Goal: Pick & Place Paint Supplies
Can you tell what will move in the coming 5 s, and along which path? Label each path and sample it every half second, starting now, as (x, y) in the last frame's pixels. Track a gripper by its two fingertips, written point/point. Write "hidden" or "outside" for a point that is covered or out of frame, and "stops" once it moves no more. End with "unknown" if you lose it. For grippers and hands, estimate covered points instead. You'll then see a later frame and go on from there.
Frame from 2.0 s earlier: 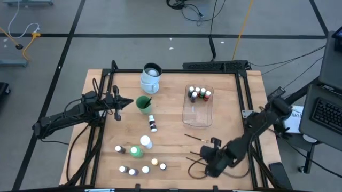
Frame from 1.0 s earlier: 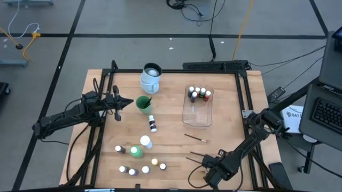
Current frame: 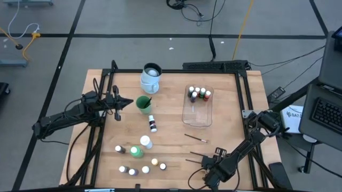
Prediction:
thin dark paintbrush: (198, 162) (197, 162) (188, 159) (175, 147) (159, 129) (154, 123) (153, 121) (153, 121) (151, 120) (148, 115) (147, 109)
robot's left gripper: (134, 101)/(134, 101) (134, 101)/(134, 101) (134, 100)/(134, 101) (135, 105)/(135, 105) (137, 110)/(136, 113) (142, 113)/(140, 121) (148, 116)/(146, 123) (151, 119)/(150, 123) (149, 121)/(149, 121) (153, 118)/(153, 118) (152, 101)/(152, 101)
robot's right gripper: (211, 167)/(213, 162) (211, 166)/(211, 165) (207, 163)/(207, 163) (176, 142)/(176, 142) (159, 124)/(159, 124) (155, 123)/(155, 123) (156, 121)/(156, 121) (158, 120)/(158, 120) (157, 120)/(157, 120) (158, 120)/(158, 120) (159, 123)/(159, 119)

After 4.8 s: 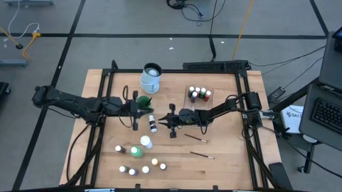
thin dark paintbrush: (147, 110) (147, 106) (146, 103) stops
robot's left gripper: (154, 110)/(154, 110) (147, 95)/(147, 95) (149, 97)/(149, 97) (148, 96)/(148, 96) (149, 98)/(149, 98) (148, 97)/(149, 99) (140, 93)/(141, 98) (130, 98)/(130, 98) (133, 102)/(133, 103) stops
robot's right gripper: (158, 121)/(158, 119) (159, 123)/(159, 119) (158, 127)/(158, 123) (173, 125)/(173, 122) (186, 124)/(186, 122) (186, 124)/(186, 122) (186, 124)/(186, 122) (186, 124)/(186, 122) (184, 125)/(184, 123) (185, 131)/(185, 129) (192, 150)/(193, 144)

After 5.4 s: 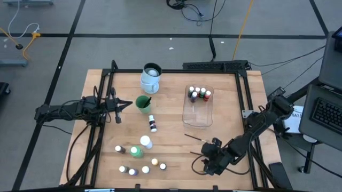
thin dark paintbrush: (202, 155) (202, 155) (202, 154) (201, 149) (188, 140) (168, 132) (156, 128) (151, 126) stops
robot's left gripper: (133, 102)/(133, 103) (133, 102)/(133, 103) (133, 102)/(133, 103) (133, 103)/(133, 103) (133, 102)/(133, 103) (133, 106)/(134, 107) (135, 117)/(135, 118) (135, 122)/(134, 124) (144, 117)/(141, 127) (146, 123)/(142, 133) (146, 126)/(146, 127)
robot's right gripper: (201, 161)/(203, 154) (212, 162)/(214, 155) (216, 157)/(218, 152) (216, 155)/(216, 155) (195, 146)/(195, 146) (168, 127)/(168, 127) (153, 126)/(153, 126) (151, 124)/(151, 124) stops

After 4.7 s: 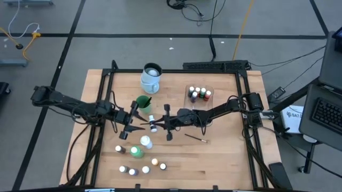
thin dark paintbrush: (153, 123) (152, 126) (143, 116) (144, 110) (144, 104) stops
robot's left gripper: (147, 122)/(145, 129) (146, 127)/(146, 128) (141, 114)/(141, 114) (144, 101)/(144, 101) (146, 96)/(146, 96) (147, 97)/(148, 98) (140, 92)/(141, 97) (129, 99)/(129, 100) (132, 99)/(132, 100) stops
robot's right gripper: (152, 122)/(152, 121) (152, 123)/(152, 123) (157, 127)/(158, 121) (170, 147)/(170, 140) (173, 142)/(173, 137) (173, 141)/(173, 135) (173, 141)/(173, 135) (173, 141)/(173, 135) (178, 132)/(179, 130) (189, 145)/(189, 144) (203, 148)/(204, 147)

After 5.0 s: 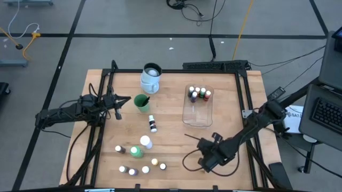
thin dark paintbrush: (196, 138) (196, 138) (195, 138) (194, 139) (185, 144) (167, 141) (151, 124) (150, 124) (149, 124) (147, 122) (146, 122)
robot's left gripper: (131, 97)/(131, 98) (131, 97)/(131, 98) (131, 97)/(131, 98) (131, 97)/(131, 98) (131, 98)/(131, 99) (130, 109)/(130, 110) (136, 119)/(135, 121) (139, 119)/(135, 129) (138, 125)/(135, 132) (138, 122)/(134, 130) (139, 120)/(135, 128)
robot's right gripper: (203, 148)/(204, 147) (206, 143)/(209, 138) (206, 141)/(208, 137) (206, 142)/(206, 142) (198, 149)/(198, 149) (173, 142)/(173, 142) (155, 124)/(155, 124) (152, 122)/(152, 122) (152, 122)/(152, 122) (153, 119)/(153, 119) (152, 119)/(152, 119)

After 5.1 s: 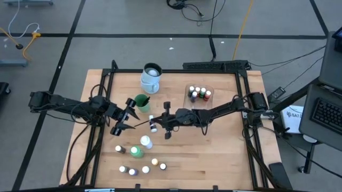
thin dark paintbrush: (146, 122) (146, 118) (146, 118) (144, 107) (142, 97) (143, 98) (143, 99) stops
robot's left gripper: (139, 120)/(135, 128) (140, 118)/(136, 127) (140, 119)/(139, 122) (141, 105)/(141, 105) (141, 95)/(141, 95) (141, 91)/(141, 91) (143, 92)/(144, 93) (142, 98)/(144, 103) (127, 103)/(128, 103) (130, 101)/(130, 101) (134, 104)/(134, 104)
robot's right gripper: (152, 118)/(152, 118) (151, 115)/(151, 115) (151, 115)/(151, 115) (156, 120)/(156, 117) (178, 136)/(178, 132) (188, 128)/(188, 126) (187, 128)/(188, 126) (187, 129)/(187, 126) (187, 131)/(188, 129) (184, 135)/(184, 133) (165, 145)/(165, 142)

